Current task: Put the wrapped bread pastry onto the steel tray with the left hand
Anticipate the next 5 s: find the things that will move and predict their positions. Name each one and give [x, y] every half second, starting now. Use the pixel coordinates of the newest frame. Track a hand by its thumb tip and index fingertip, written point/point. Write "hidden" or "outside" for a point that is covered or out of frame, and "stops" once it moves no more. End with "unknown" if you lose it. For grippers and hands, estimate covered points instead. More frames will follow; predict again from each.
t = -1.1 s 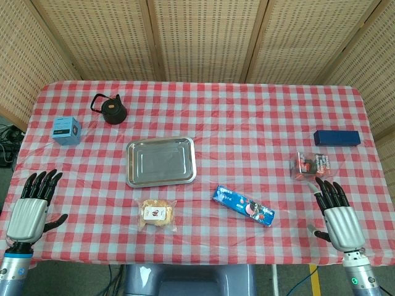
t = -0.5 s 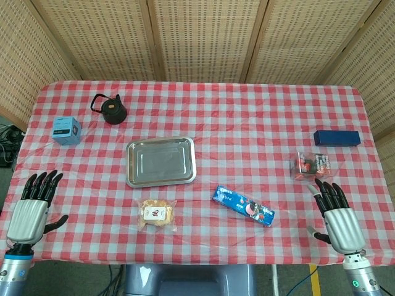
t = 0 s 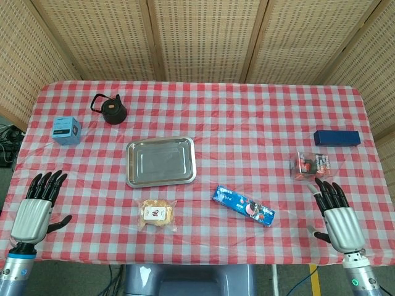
wrapped bread pastry: [157, 214] [157, 214] [157, 214] [158, 214] [159, 215] [161, 214] [156, 197] [147, 168] [153, 155] [155, 163] [155, 165]
left robot hand: [71, 216]/[67, 174] [98, 223]/[107, 183] [124, 227]/[143, 190] [140, 230]/[163, 194] [150, 230]/[170, 199] [156, 226]/[170, 203] [151, 208]/[163, 186] [141, 181]/[151, 158] [148, 166]/[157, 143] [147, 170]/[155, 140] [123, 179]/[128, 139]

